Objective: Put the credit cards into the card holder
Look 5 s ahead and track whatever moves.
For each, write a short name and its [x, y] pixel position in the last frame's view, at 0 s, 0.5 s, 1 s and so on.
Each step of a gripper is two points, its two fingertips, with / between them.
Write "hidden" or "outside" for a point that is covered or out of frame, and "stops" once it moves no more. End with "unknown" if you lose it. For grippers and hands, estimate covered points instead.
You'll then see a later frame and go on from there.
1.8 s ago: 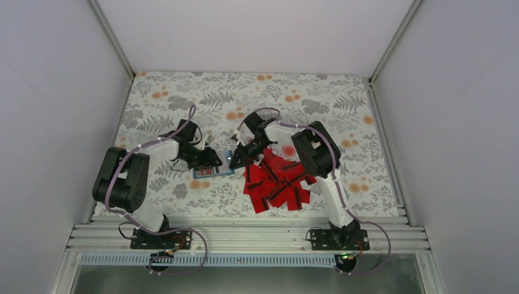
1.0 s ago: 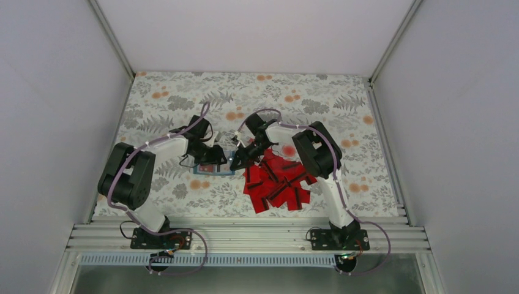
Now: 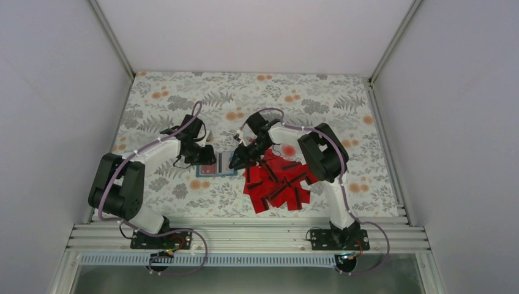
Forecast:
robot's left gripper: [208, 161]/[215, 161] [208, 164]/[214, 164] [208, 165]/[214, 165] [209, 166]/[214, 165] [211, 167]/[216, 167] [213, 167]/[217, 167] [208, 164]/[214, 164] [195, 158]/[203, 158] [189, 159]/[197, 158] [187, 158]/[196, 157] [208, 153]/[217, 152]
robot's right gripper: [230, 168]/[235, 169] [233, 168]/[238, 169] [229, 167]/[233, 168] [229, 170]/[234, 171] [227, 167]/[231, 168] [224, 165]/[229, 167] [219, 163]/[223, 164] [210, 162]/[214, 163] [198, 161]/[204, 163] [197, 159]/[204, 160] [247, 145]/[256, 145]

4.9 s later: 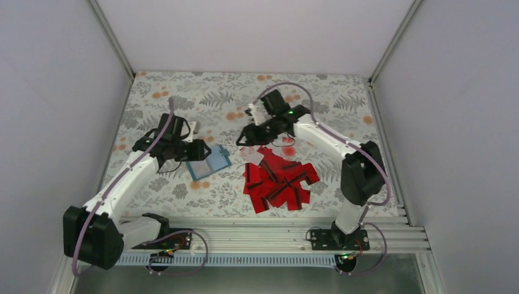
robot's left gripper: [201, 152]/[210, 151] [231, 159]/[239, 159] [240, 162]/[242, 162] [244, 161]/[245, 161] [248, 158]/[248, 158] [243, 159]/[243, 159] [235, 164]/[236, 164] [239, 164]/[240, 164] [243, 164]/[244, 164] [240, 163]/[243, 164] [236, 164]/[245, 163]
robot's right gripper: [237, 144]/[246, 143] [252, 148]/[261, 149] [247, 143]/[255, 144] [248, 148]/[255, 150] [248, 150]/[254, 152] [247, 154]/[252, 157] [248, 156]/[254, 159] [246, 158]/[252, 160] [241, 159]/[246, 163] [247, 154]/[253, 155] [252, 159]/[257, 160]

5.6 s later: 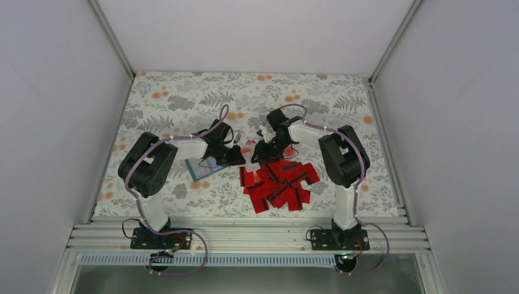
robot's left gripper: [243, 163]/[245, 163] [247, 161]/[247, 161] [248, 160]/[249, 160] [249, 161]/[249, 161] [250, 162]/[250, 162] [250, 163]/[250, 163] [252, 162]/[252, 162] [252, 162]/[252, 162] [257, 167]/[257, 167] stops

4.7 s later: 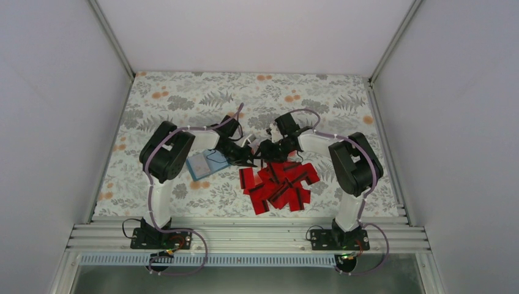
white patterned credit card: [259, 161] [260, 160] [262, 159] [264, 157] [265, 158] [256, 140] [247, 121] [243, 116] [234, 126] [218, 144] [203, 162]
robot's left gripper: [257, 166]/[257, 166] [258, 165]/[258, 165] [260, 165]/[260, 165] [261, 165]/[261, 165] [257, 157]/[259, 157] [235, 129]/[243, 129] [241, 120]/[244, 121] [240, 116]/[240, 116] [227, 113]/[228, 113] [195, 144]/[195, 144] [195, 167]/[196, 167]
robot's right gripper: [254, 157]/[264, 160] [251, 157]/[262, 162] [254, 158]/[262, 163] [262, 165]/[263, 165] [264, 165]/[265, 165] [254, 139]/[255, 140] [239, 129]/[239, 129] [237, 126]/[237, 126] [233, 123]/[236, 123] [229, 134]/[235, 135] [221, 143]/[227, 144]

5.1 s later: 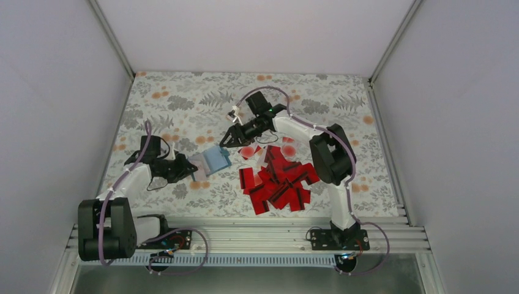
white patterned credit card: [199, 167] [200, 167] [202, 166] [203, 165] [204, 163] [205, 162] [206, 162] [206, 162] stops
robot's left gripper: [196, 169]/[196, 168] [199, 164]/[199, 164] [201, 166]/[201, 165] [202, 164]/[203, 164] [203, 160]/[203, 160] [204, 160]/[204, 160] [205, 160]/[205, 160] stops
robot's right gripper: [221, 146]/[227, 146] [218, 148]/[223, 149] [217, 151]/[222, 152] [219, 156]/[223, 157] stops

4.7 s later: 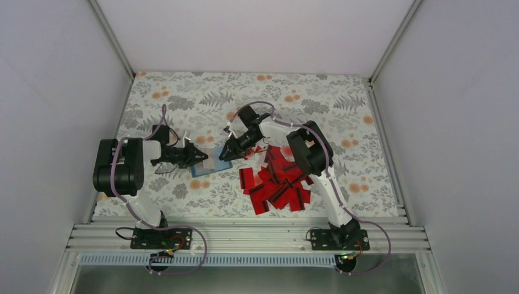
blue card holder: [211, 162] [211, 161] [212, 161] [212, 161] [212, 160] [210, 160] [208, 160] [205, 160] [198, 162] stops
robot's left gripper: [207, 157]/[207, 157] [209, 158]/[209, 158] [209, 158]/[210, 158] [212, 158]/[212, 158] [213, 156]/[213, 156] [213, 158]/[216, 154] [208, 158]/[216, 153] [206, 158]/[220, 152] [198, 160]/[219, 152] [199, 161]/[217, 155] [200, 161]/[215, 157]
robot's right gripper: [220, 160]/[225, 161] [221, 158]/[226, 160] [231, 158]/[235, 159] [233, 162]/[235, 163] [233, 163]/[234, 163] [232, 163]/[233, 163] [231, 163]/[233, 163] [228, 162]/[230, 162] [224, 162]/[225, 162] [218, 164]/[219, 164] [218, 164]/[219, 164]

